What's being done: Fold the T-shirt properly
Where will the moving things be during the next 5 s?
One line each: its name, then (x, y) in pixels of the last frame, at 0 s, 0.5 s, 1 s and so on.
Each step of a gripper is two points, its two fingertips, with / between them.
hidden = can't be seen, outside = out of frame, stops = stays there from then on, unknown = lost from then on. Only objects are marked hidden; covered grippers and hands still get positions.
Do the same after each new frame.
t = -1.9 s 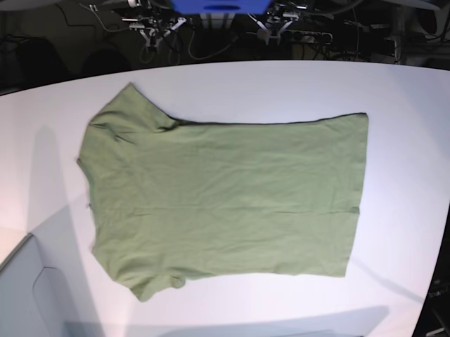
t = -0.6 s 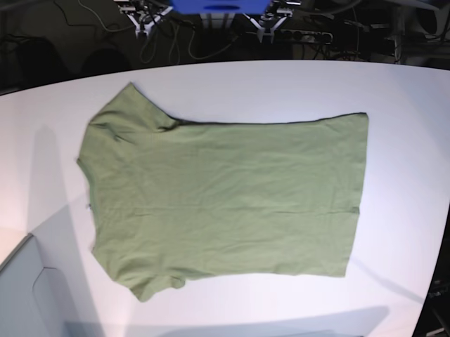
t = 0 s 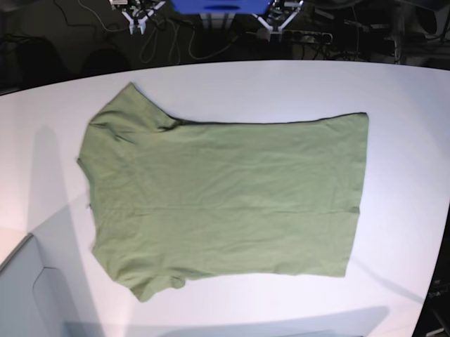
robot's left gripper: (272, 10)/(272, 10) (283, 1)/(283, 1) outside (300, 29)/(300, 29) (342, 79)/(317, 76) (370, 107)/(349, 112) (383, 105)/(365, 113) (375, 111)/(372, 113) (373, 109)/(372, 109) stops
robot's right gripper: (143, 7)/(143, 7) (136, 2)/(135, 2) (123, 3)/(122, 3) (109, 34)/(108, 34) (103, 70)/(91, 73) (123, 83)/(103, 88) (126, 88)/(107, 94) (126, 89)/(107, 95) (125, 103)/(105, 109) (129, 108)/(101, 116) (137, 99)/(112, 105)

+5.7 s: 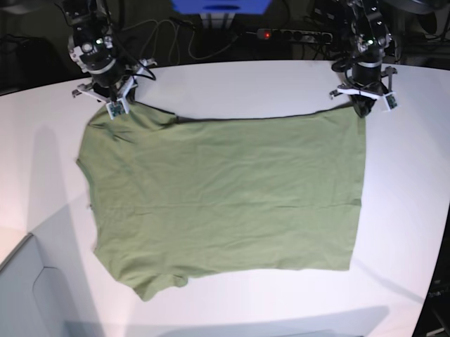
green T-shirt: (217, 193) (212, 183) (210, 176) (210, 183) (211, 189) stops
robot's left gripper: (374, 107)/(372, 107) (378, 107)/(377, 108) (379, 95)/(378, 95) (383, 125)/(382, 125) (380, 136)/(379, 137) (380, 146)/(379, 147) (374, 155)/(373, 155) (376, 166)/(375, 167) (380, 167)/(370, 172) (388, 148)/(372, 157) (380, 136)/(366, 145)
robot's right gripper: (123, 103)/(116, 105) (100, 108)/(99, 109) (93, 104)/(91, 104) (96, 136)/(94, 137) (103, 159)/(102, 159) (106, 170)/(104, 171) (106, 178)/(104, 179) (106, 178)/(104, 179) (108, 176)/(102, 179) (113, 165)/(89, 175) (87, 146)/(63, 154)

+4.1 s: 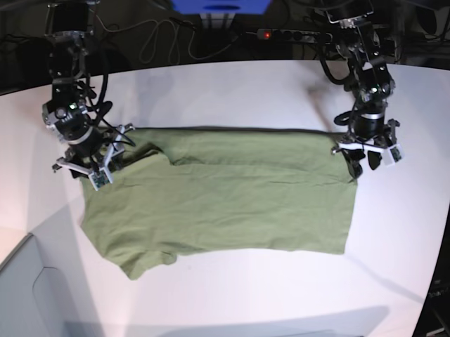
green T-shirt: (212, 192) (212, 192) (212, 192) (212, 190) (206, 183) (200, 175) (200, 175) (202, 172) (209, 161) (210, 149) (210, 143)
robot's left gripper: (383, 165)/(368, 173) (382, 142)/(367, 151) (378, 136)/(366, 144) (372, 137)/(372, 137) (372, 126)/(372, 126) (370, 108)/(370, 108) (379, 111)/(359, 121) (352, 118)/(343, 122) (361, 105)/(359, 106) (362, 89)/(360, 89) (365, 80)/(354, 85)
robot's right gripper: (113, 174)/(96, 181) (104, 156)/(80, 166) (88, 141)/(65, 148) (83, 138)/(61, 143) (68, 131)/(66, 132) (64, 121)/(62, 122) (64, 121)/(62, 122) (64, 121)/(62, 121) (64, 119)/(62, 120) (68, 94)/(66, 94) (72, 90)/(59, 96)

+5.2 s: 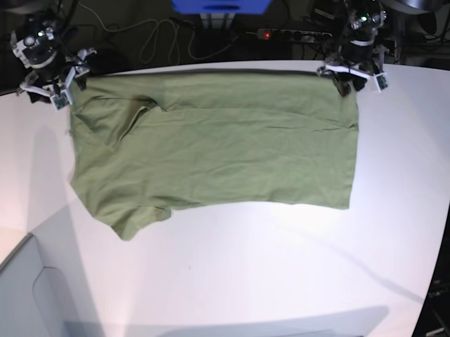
robot's left gripper: (367, 85)/(355, 89) (384, 92)/(365, 100) (403, 108)/(384, 118) (403, 131)/(385, 142) (381, 185)/(364, 195) (364, 206)/(347, 213) (357, 208)/(356, 208) (357, 204)/(356, 204) (357, 202)/(356, 202) (358, 203)/(357, 203) (365, 201)/(364, 201)
robot's right gripper: (75, 95)/(52, 105) (103, 109)/(102, 110) (136, 117)/(135, 118) (137, 149)/(136, 150) (111, 191)/(96, 199) (105, 185)/(87, 194) (92, 206)/(74, 212) (116, 240)/(92, 244) (137, 232)/(114, 236) (122, 241)/(121, 241) (115, 229)/(114, 230)

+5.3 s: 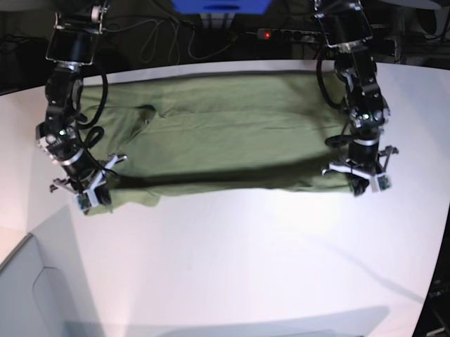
green T-shirt: (214, 135) (214, 127) (214, 126) (214, 126) (214, 125) stops
robot's left gripper: (372, 193)/(370, 194) (367, 162)/(366, 163) (368, 157)/(366, 157) (368, 153)/(366, 154) (371, 147)/(370, 147) (370, 141)/(369, 141) (369, 139)/(368, 139) (367, 137)/(366, 137) (367, 133)/(366, 133) stops
robot's right gripper: (102, 207)/(101, 207) (104, 179)/(103, 180) (105, 167)/(104, 167) (97, 162)/(96, 163) (95, 159)/(95, 160) (92, 165)/(91, 165) (111, 159)/(80, 171) (109, 159)/(109, 159) (103, 158)/(103, 158) (101, 157)/(101, 157) (88, 158)/(87, 158)

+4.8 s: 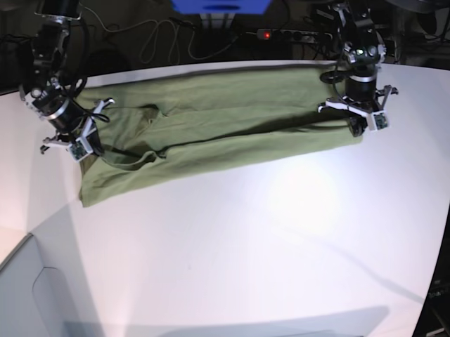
green T-shirt: (214, 122) (213, 122) (213, 121) (212, 121) (212, 121) (211, 122) (205, 129) (189, 130) (180, 132) (173, 133) (173, 133)
robot's left gripper: (370, 133)/(369, 133) (368, 128)/(367, 128) (366, 122)/(364, 123) (386, 112)/(366, 119) (379, 103)/(359, 110) (367, 109)/(364, 110) (358, 141)/(356, 141) (250, 156)/(248, 155) (206, 160)/(204, 159) (193, 157)/(190, 156) (192, 169)/(169, 159)
robot's right gripper: (96, 157)/(96, 158) (89, 153)/(88, 153) (95, 145)/(83, 151) (111, 158)/(86, 171) (130, 142)/(108, 154) (127, 142)/(105, 154) (128, 144)/(104, 159) (127, 142)/(102, 157) (127, 142)/(102, 156) stops

